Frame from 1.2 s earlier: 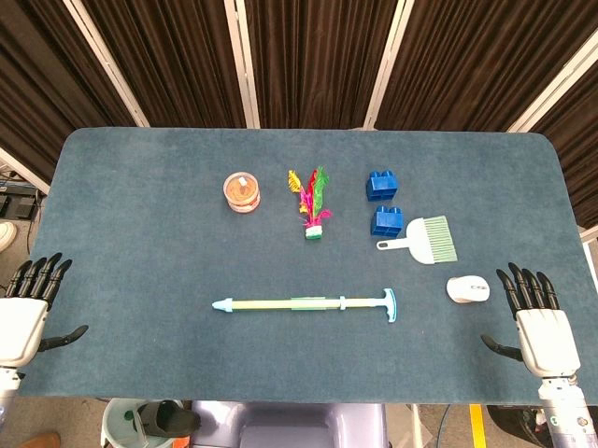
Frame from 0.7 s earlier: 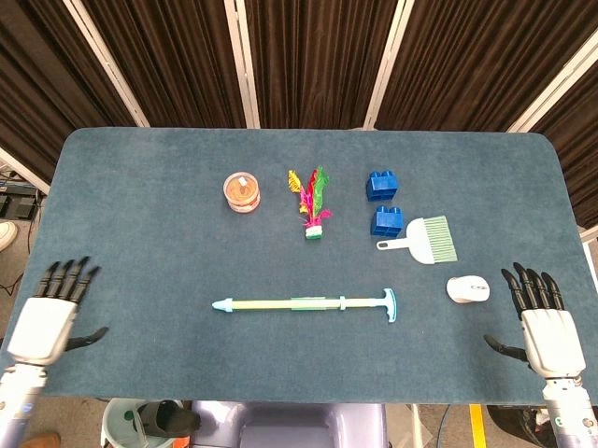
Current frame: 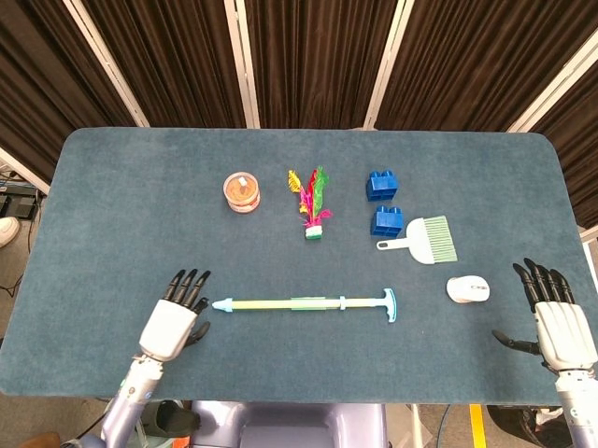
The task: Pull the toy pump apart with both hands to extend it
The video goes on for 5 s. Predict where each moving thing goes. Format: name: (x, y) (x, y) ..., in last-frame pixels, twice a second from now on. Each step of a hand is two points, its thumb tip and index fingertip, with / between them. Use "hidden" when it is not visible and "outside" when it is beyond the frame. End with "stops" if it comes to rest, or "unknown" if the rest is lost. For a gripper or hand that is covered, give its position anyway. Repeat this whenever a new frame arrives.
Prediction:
blue and yellow toy pump: (308, 304) (308, 304) (311, 289) (316, 285) (322, 298) (321, 304) (320, 308) (326, 310) (335, 303) (340, 294) (341, 290)
left robot hand: (208, 323)/(206, 300) (226, 317)/(226, 294) (237, 311)/(238, 288) (245, 311)/(245, 288) (249, 318)/(250, 295) (247, 323)/(249, 299) (245, 324)/(247, 300) (245, 323)/(246, 300) (242, 325)/(244, 302) (226, 326)/(228, 303) (213, 329)/(215, 305)
right robot hand: (493, 331)/(514, 264) (496, 330)/(517, 263) (497, 328)/(517, 262) (462, 334)/(472, 283) (403, 327)/(405, 291) (383, 318)/(384, 286) (382, 314)/(383, 285) (394, 305)/(397, 282) (413, 284)/(420, 267) (441, 266)/(450, 248) (459, 255)/(468, 237)

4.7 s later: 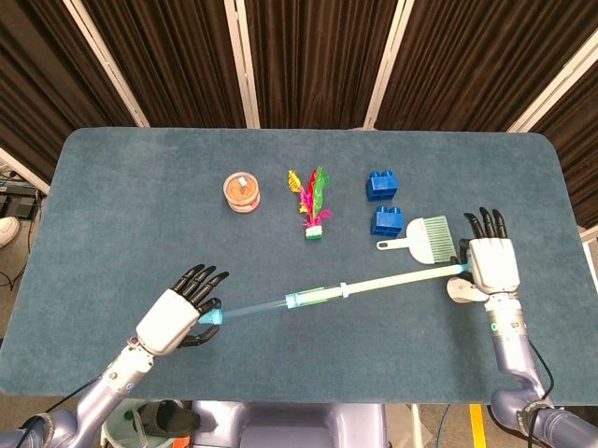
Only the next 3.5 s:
blue and yellow toy pump: (341, 291) (340, 289) (337, 286) (339, 288) (347, 304) (352, 318) (353, 325) (353, 325)
left robot hand: (218, 327)/(220, 303) (210, 330)/(212, 307) (202, 330)/(203, 307) (198, 321)/(205, 283) (186, 304)/(191, 252) (173, 300)/(175, 238) (149, 307)/(144, 243) (126, 303)/(113, 241)
right robot hand: (452, 259)/(462, 242) (463, 251)/(472, 234) (467, 245)/(476, 227) (468, 252)/(475, 227) (476, 290)/(477, 247) (474, 318)/(473, 259) (473, 320)/(480, 254) (487, 310)/(504, 245)

